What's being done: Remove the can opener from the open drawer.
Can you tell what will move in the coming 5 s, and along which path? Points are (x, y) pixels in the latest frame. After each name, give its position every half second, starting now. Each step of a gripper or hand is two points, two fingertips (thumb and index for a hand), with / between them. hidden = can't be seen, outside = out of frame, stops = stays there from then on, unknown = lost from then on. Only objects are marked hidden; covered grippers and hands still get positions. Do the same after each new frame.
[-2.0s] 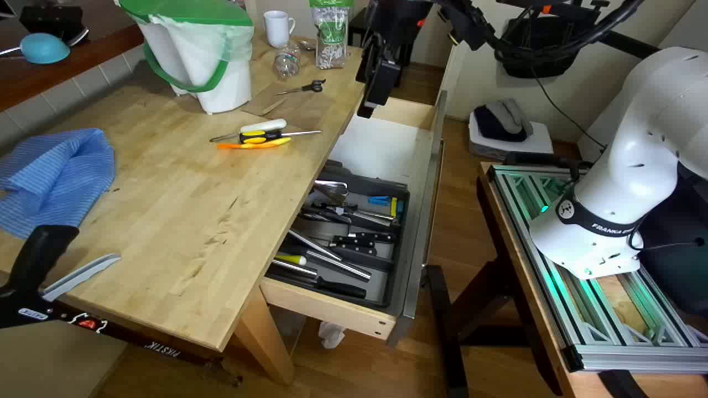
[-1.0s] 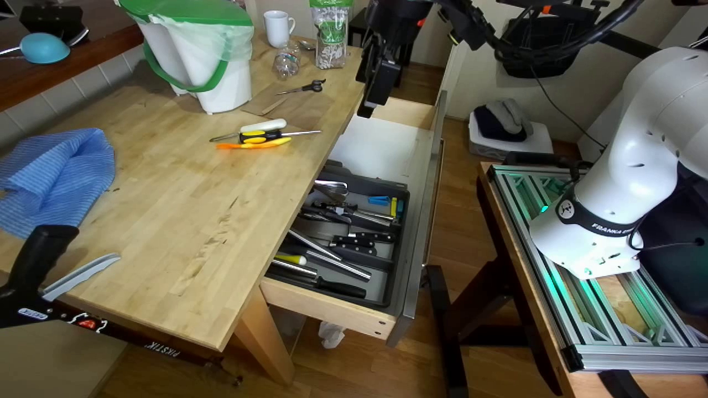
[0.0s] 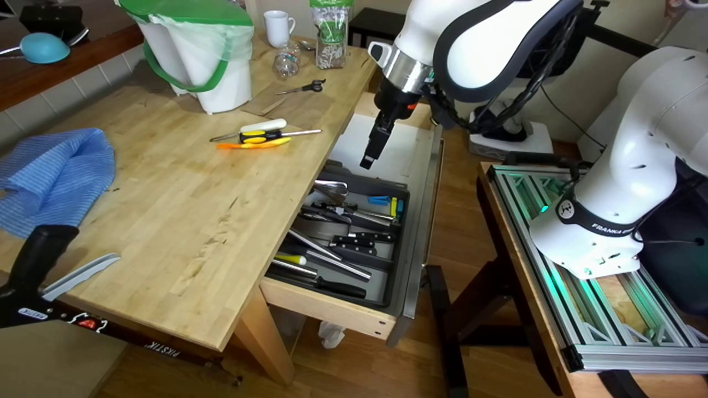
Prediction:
metal can opener: (352, 216) (352, 216) (352, 216) (352, 216) (352, 216) (352, 216) (348, 219) (348, 219) (344, 216) (322, 207) (331, 218)
human hand: outside (663, 53)/(672, 66) (670, 53)/(677, 66) (670, 53)/(678, 66) outside outside outside outside (660, 41)/(671, 48) (655, 23)/(677, 25) (655, 25)/(679, 24)
gripper: (372, 145)/(365, 167) (373, 154)/(366, 177) (369, 187)/(358, 210) (378, 199)/(367, 222) (377, 209)/(370, 225) (366, 211)/(361, 223) (360, 218)/(356, 228) (362, 221)/(357, 231) (358, 223)/(355, 228) (337, 203)/(333, 206) (356, 219)/(354, 219)

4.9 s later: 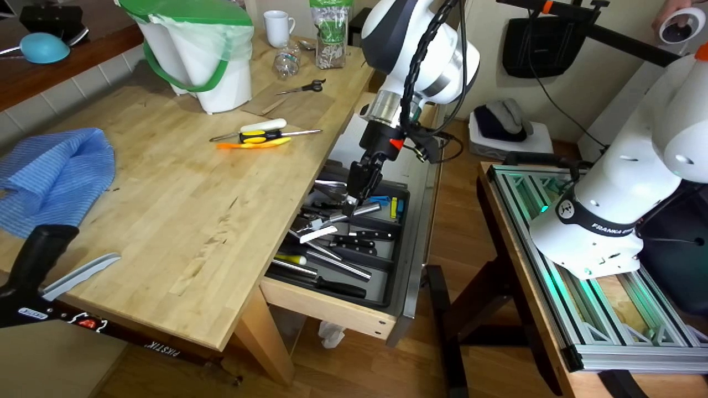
metal can opener: (330, 220) (343, 203) (311, 159) (281, 133) (264, 137) (247, 141) (231, 146) (216, 152) (201, 158) stops
human hand: (655, 25)/(679, 24) outside outside (642, 39)/(662, 46) outside outside outside outside outside outside outside
gripper: (352, 217)/(349, 217) (369, 208)/(369, 205) (337, 152)/(338, 149) (299, 130)/(297, 131) (293, 136)/(291, 138) (267, 141)/(264, 144) (253, 150)/(251, 155) (226, 147)/(227, 155) (221, 160)/(222, 167) (222, 164)/(224, 173) (209, 147)/(215, 174)

